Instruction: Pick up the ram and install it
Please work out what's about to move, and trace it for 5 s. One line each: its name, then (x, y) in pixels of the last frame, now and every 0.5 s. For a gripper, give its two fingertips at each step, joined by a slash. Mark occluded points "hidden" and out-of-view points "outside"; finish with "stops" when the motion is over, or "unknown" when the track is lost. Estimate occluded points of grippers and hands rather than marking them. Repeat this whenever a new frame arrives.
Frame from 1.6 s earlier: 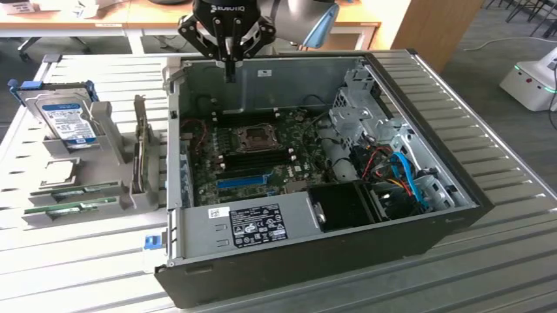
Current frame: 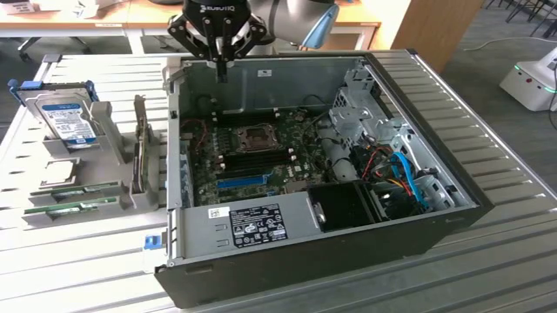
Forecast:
black Robotiq gripper: (220, 82)/(225, 82) (217, 83)/(222, 83) (214, 83)/(219, 83) (211, 83)/(216, 83) (209, 83)/(214, 83) (206, 83)/(211, 83) (204, 83)/(209, 83) (201, 83)/(206, 83) (198, 83)/(204, 83) (196, 83)/(201, 83) (194, 83)/(199, 83)

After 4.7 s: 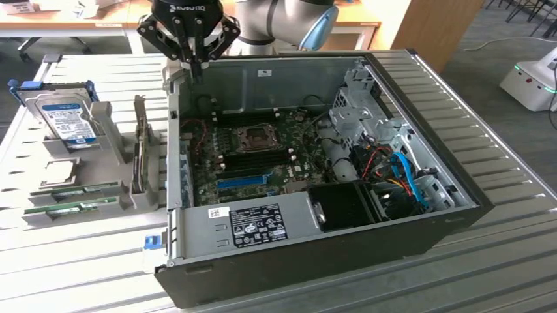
black Robotiq gripper: (195, 83)/(200, 83) (193, 83)/(198, 83) (190, 83)/(196, 83) (187, 83)/(192, 83) (183, 83)/(188, 83) (178, 84)/(184, 84) (173, 84)/(179, 84) (167, 85)/(173, 85) (161, 85)/(167, 85) (155, 86)/(161, 85) (149, 86)/(155, 86)

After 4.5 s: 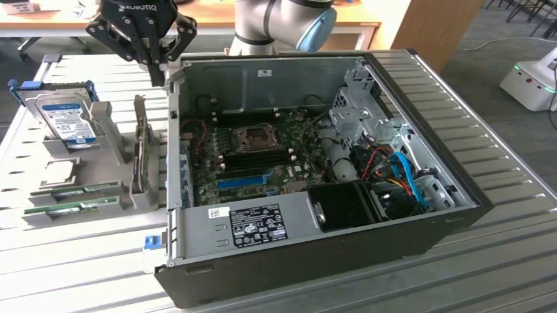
black Robotiq gripper: (155, 86)/(161, 85) (149, 86)/(155, 86) (144, 86)/(150, 86) (138, 86)/(144, 86) (133, 87)/(139, 86) (127, 87)/(134, 86) (122, 87)/(129, 87) (115, 87)/(122, 87) (108, 88)/(115, 87) (103, 88)/(110, 87) (97, 88)/(104, 87)

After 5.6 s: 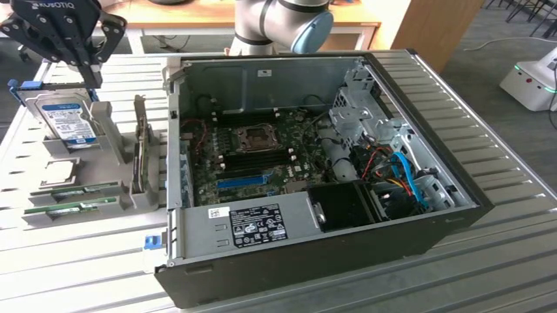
black Robotiq gripper: (91, 88)/(97, 88) (85, 88)/(92, 88) (80, 89)/(87, 88) (76, 89)/(83, 88) (72, 89)/(79, 88) (69, 89)/(76, 89) (65, 90)/(73, 89) (62, 90)/(70, 89) (59, 90)/(67, 89) (55, 90)/(63, 89) (50, 90)/(58, 89)

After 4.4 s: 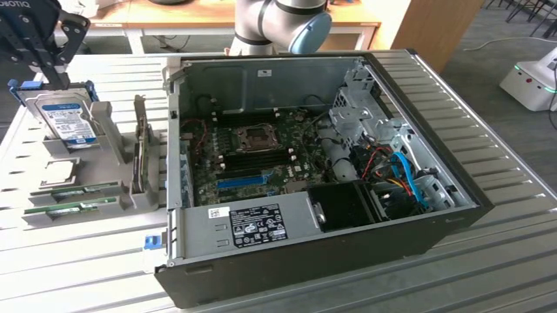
black Robotiq gripper: (56, 90)/(64, 89) (51, 90)/(59, 89) (46, 90)/(54, 90) (42, 90)/(50, 90) (39, 90)/(47, 90) (38, 90)/(46, 90) (37, 91)/(45, 90) (37, 91)/(45, 90) (36, 93)/(44, 92) (35, 95)/(43, 94) (34, 97)/(43, 96)

